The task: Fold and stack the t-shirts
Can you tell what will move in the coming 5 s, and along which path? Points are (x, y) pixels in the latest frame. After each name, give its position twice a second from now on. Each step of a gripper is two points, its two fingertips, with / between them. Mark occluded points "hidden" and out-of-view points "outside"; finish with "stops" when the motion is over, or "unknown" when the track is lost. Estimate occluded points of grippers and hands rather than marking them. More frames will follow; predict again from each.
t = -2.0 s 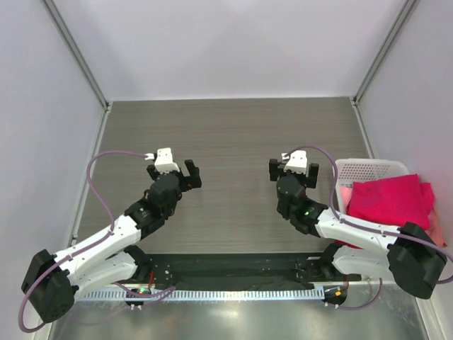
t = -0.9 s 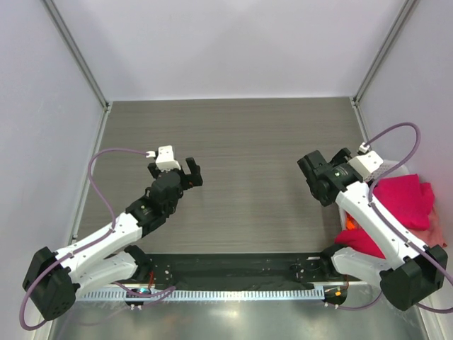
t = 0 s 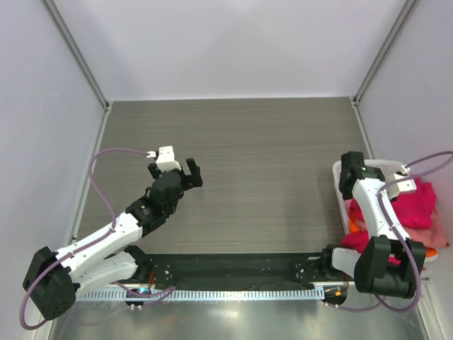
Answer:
crimson t-shirt: (395, 204) (376, 188) (285, 125) (248, 181) (229, 208) (229, 208) (230, 207) (230, 195) (226, 164) (200, 201) (202, 210)
robot's left gripper: (173, 169)/(198, 167) (174, 170)/(198, 167) (174, 170)/(198, 167) (172, 168)/(197, 163) (174, 186)/(199, 181) (186, 194)/(209, 191) (204, 188)/(215, 187) (210, 185)/(210, 185) (173, 152)/(173, 152) (160, 161)/(160, 160) (158, 166)/(158, 166)
robot's right gripper: (380, 204)/(382, 209) (384, 178)/(384, 178) (281, 104)/(281, 104) (250, 165)/(271, 165) (230, 207)/(245, 201) (227, 211)/(227, 211) (239, 205)/(239, 205) (261, 186)/(261, 186) (285, 153)/(285, 153) (266, 170)/(281, 172) (241, 221)/(255, 217)

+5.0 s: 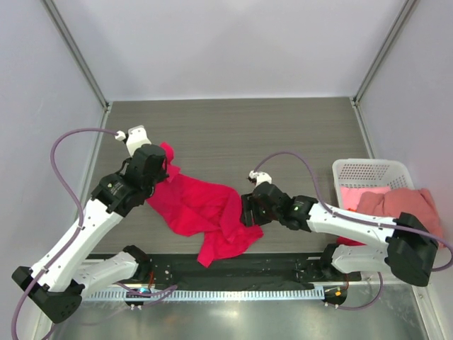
crimson t-shirt: (202, 210) (201, 210) (200, 210) (202, 210) (220, 158) (220, 179) (220, 183) (221, 183) (221, 183) (221, 183) (226, 180)
robot's left gripper: (158, 166)/(158, 166) (151, 168)/(151, 168) (151, 169)/(151, 169) (154, 169)/(154, 169) (134, 152)/(134, 152) (130, 187)/(153, 172) (146, 194)/(167, 182) (147, 192)/(165, 180) (156, 187)/(156, 187) (157, 193)/(157, 193) (155, 173)/(155, 173)
robot's right gripper: (241, 220)/(255, 216) (230, 240)/(243, 232) (222, 242)/(233, 233) (245, 213)/(245, 213) (299, 121)/(299, 121) (297, 154)/(297, 154) (296, 161)/(296, 161) (294, 161)/(294, 161) (294, 161)/(294, 161) (296, 160)/(296, 160) (299, 151)/(299, 151)

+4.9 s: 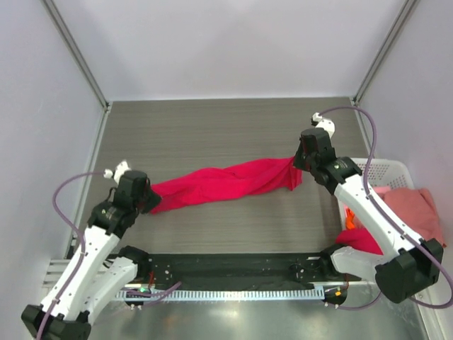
crimson t-shirt: (222, 183) (233, 175) (231, 179) (230, 181) (230, 181) (228, 177) (212, 155) (209, 174) (207, 184) (205, 187) (205, 188)
robot's left gripper: (159, 196)/(159, 196) (125, 153)/(140, 142) (157, 201)/(174, 193) (160, 194)/(174, 187) (162, 197)/(171, 191) (168, 190)/(168, 190) (140, 125)/(140, 125) (94, 130)/(94, 130) (133, 115)/(133, 115) (141, 136)/(141, 136) (140, 145)/(140, 145)
robot's right gripper: (298, 158)/(298, 158) (304, 130)/(304, 130) (299, 150)/(299, 150) (297, 154)/(297, 154) (297, 154)/(297, 154) (296, 154)/(296, 154) (302, 124)/(302, 124) (318, 121)/(318, 121) (282, 117)/(292, 120) (265, 183)/(280, 184) (249, 226)/(264, 223)

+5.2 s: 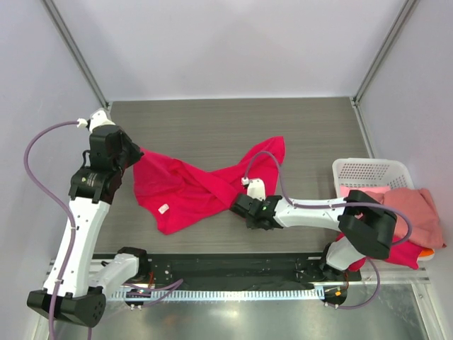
crimson t-shirt: (205, 188) (201, 185) (193, 176) (192, 186) (222, 188) (204, 112) (216, 116) (221, 166) (221, 171) (221, 166) (221, 162)
robot's left gripper: (137, 146)/(137, 146) (139, 138)/(139, 138) (121, 119)/(121, 119) (6, 144)/(6, 144) (143, 93)/(143, 93) (103, 26)/(103, 26) (153, 120)/(153, 120) (148, 176)/(148, 176) (152, 181)/(152, 181) (146, 162)/(146, 162) (153, 139)/(153, 139)
robot's right gripper: (254, 221)/(255, 221) (278, 174)/(278, 174) (297, 137)/(297, 137) (366, 133)/(366, 133) (288, 121)/(288, 121) (304, 59)/(304, 59) (293, 139)/(293, 139) (300, 184)/(300, 184) (301, 197)/(302, 197) (303, 175)/(303, 175) (296, 161)/(303, 165)

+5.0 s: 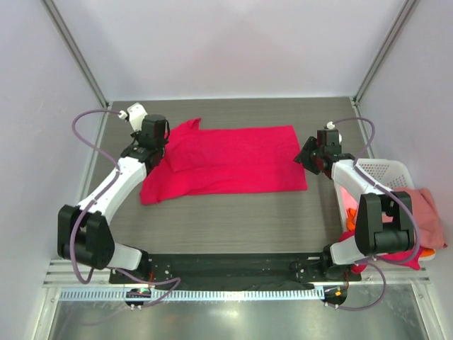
crimson t-shirt: (221, 161) (221, 161) (221, 161) (224, 162) (229, 164) (230, 165) (231, 168) (231, 168) (230, 165) (228, 149) (229, 141)
robot's left gripper: (154, 139)/(154, 139) (148, 144)/(168, 133) (142, 182)/(160, 163) (144, 207)/(158, 186) (152, 211)/(160, 193) (148, 202)/(149, 201) (142, 209)/(148, 194) (150, 212)/(154, 202) (154, 205)/(154, 205) (138, 141)/(138, 141) (100, 99)/(100, 99)
robot's right gripper: (295, 160)/(304, 166) (295, 175)/(304, 183) (298, 183)/(306, 193) (310, 182)/(311, 183) (317, 185)/(317, 185) (320, 185)/(320, 185) (322, 185)/(322, 185) (321, 185)/(322, 185) (322, 186)/(322, 186) (332, 140)/(332, 141) (363, 107)/(363, 107)

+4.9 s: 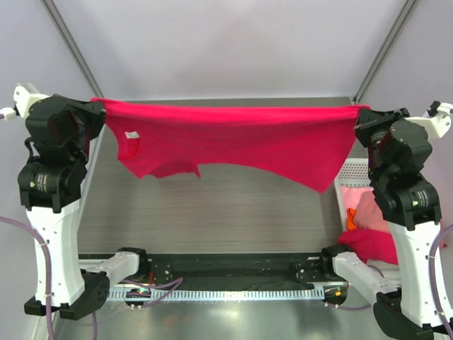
crimson t-shirt: (231, 139) (219, 141) (215, 107) (221, 137) (226, 166) (226, 170) stops
robot's left gripper: (102, 101)/(102, 101) (122, 91)/(122, 91) (114, 62)/(114, 62) (138, 146)/(138, 146) (143, 198)/(144, 197) (130, 194)/(140, 173) (151, 168)/(166, 151) (158, 134)/(174, 119) (157, 136)/(172, 122) (156, 133)/(171, 120) (163, 123)/(175, 112)
robot's right gripper: (363, 110)/(363, 110) (329, 96)/(329, 96) (327, 71)/(327, 71) (313, 150)/(313, 150) (316, 190)/(317, 193) (315, 179)/(322, 187) (307, 154)/(317, 161) (302, 141)/(313, 150) (298, 135)/(308, 142) (301, 139)/(301, 139) (301, 139)/(302, 139)

